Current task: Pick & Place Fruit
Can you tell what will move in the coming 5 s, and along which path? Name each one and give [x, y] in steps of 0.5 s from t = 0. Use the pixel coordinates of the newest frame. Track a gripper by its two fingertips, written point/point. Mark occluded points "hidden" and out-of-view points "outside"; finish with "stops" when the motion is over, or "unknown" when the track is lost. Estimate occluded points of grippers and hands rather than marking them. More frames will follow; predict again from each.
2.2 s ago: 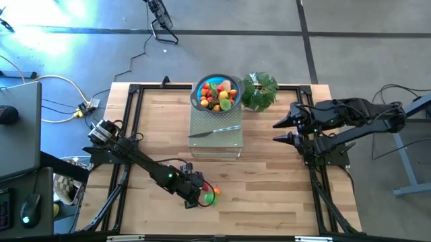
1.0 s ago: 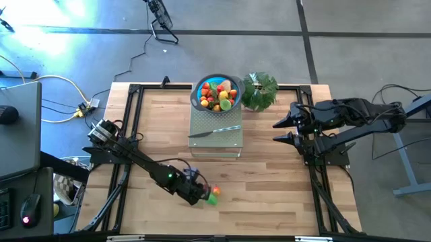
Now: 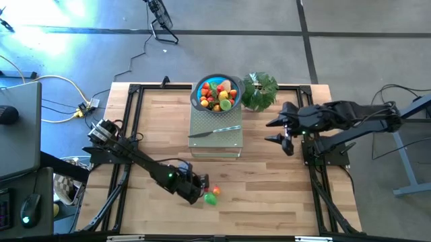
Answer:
dark red toy fruit: [206, 188] [206, 188] [206, 188] [206, 188] [206, 188] [210, 177] [216, 158] [220, 132] [215, 97] [212, 82] [214, 82]
robot's left gripper: [198, 184]/[202, 184] [201, 181]/[205, 180] [200, 184]/[204, 184] [201, 184]/[204, 184] [203, 182]/[203, 182] [206, 175]/[206, 175] [214, 156]/[214, 157] [223, 128]/[223, 128] [217, 91]/[217, 91] [210, 75]/[210, 75] [211, 76]/[213, 77]
robot's right gripper: [265, 138]/[266, 127] [262, 141]/[263, 129] [263, 141]/[264, 129] [263, 141]/[264, 129] [263, 141]/[264, 129] [262, 141]/[263, 129] [259, 137]/[260, 125] [256, 133]/[258, 121] [256, 114]/[262, 101] [258, 107]/[265, 95] [258, 107]/[265, 95]

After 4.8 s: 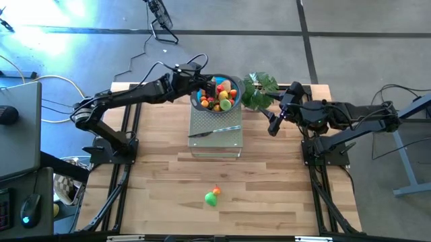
robot's left gripper: [212, 76]/[212, 76] [210, 75]/[214, 77] [219, 103]/[219, 103] [215, 145]/[215, 145] [210, 165]/[210, 166] [221, 181]/[221, 181] [216, 187]/[216, 187] [215, 192]/[215, 192] [212, 186]/[221, 192] [215, 185]/[226, 192] [217, 186]/[226, 194]
robot's right gripper: [258, 107]/[265, 95] [257, 107]/[264, 95] [257, 107]/[264, 95] [255, 114]/[261, 102] [254, 127]/[256, 115] [255, 129]/[257, 116] [254, 130]/[256, 117] [251, 132]/[253, 119] stops

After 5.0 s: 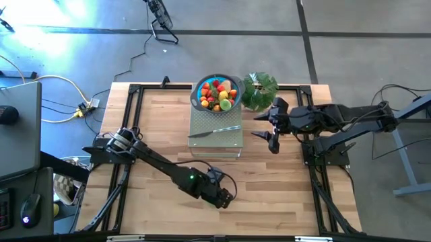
robot's left gripper: [217, 186]/[226, 194] [214, 191]/[225, 197] [211, 189]/[222, 193] [211, 187]/[222, 190] [209, 187]/[220, 192] [208, 187]/[219, 192] [210, 187]/[221, 191] [212, 188]/[219, 191] [212, 189]/[217, 191] [208, 185]/[213, 187] [208, 174]/[213, 176]

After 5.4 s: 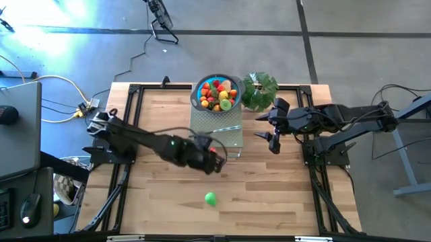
orange-red toy fruit: [212, 151] [212, 120] hidden hidden hidden hidden [208, 94] stops
robot's left gripper: [211, 153]/[216, 155] [211, 122]/[216, 125] [209, 92]/[214, 95] [206, 86]/[210, 88] [205, 86]/[213, 90] [207, 103]/[215, 108] [207, 137]/[215, 143] [206, 166]/[215, 171] [208, 187]/[218, 188] [204, 195]/[214, 197] [196, 200]/[207, 200]
robot's right gripper: [253, 133]/[256, 120] [252, 120]/[258, 109] [255, 108]/[263, 97] [256, 101]/[263, 91] [255, 101]/[263, 91] [255, 101]/[263, 91] [254, 105]/[260, 94] [251, 112]/[257, 101] [253, 115]/[257, 104] stops

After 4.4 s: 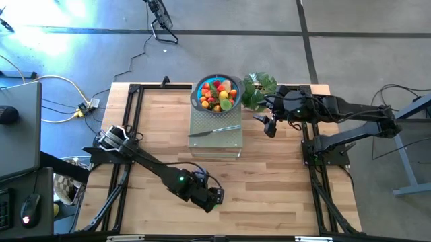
robot's left gripper: [205, 194]/[215, 196] [197, 198]/[207, 198] [202, 203]/[213, 203] [204, 202]/[214, 202] [207, 203]/[217, 204] [209, 200]/[218, 201] [208, 200]/[218, 201] [205, 196]/[215, 198] [203, 192]/[213, 193] stops

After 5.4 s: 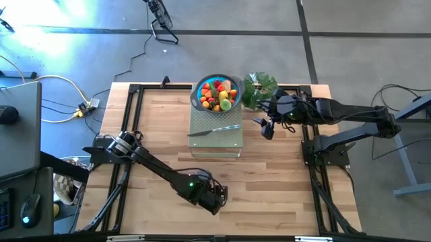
robot's left gripper: [208, 192]/[218, 193] [208, 196]/[218, 196] [205, 201]/[215, 200] [205, 200]/[215, 202] [209, 203]/[219, 204] stops
robot's right gripper: [252, 119]/[256, 108] [252, 119]/[256, 108] [252, 119]/[256, 108] [249, 120]/[253, 108] [251, 121]/[254, 110] [251, 128]/[254, 117] [252, 134]/[253, 123] [267, 129]/[267, 118] [275, 121]/[275, 121] [280, 119]/[280, 118] [280, 119]/[280, 119]

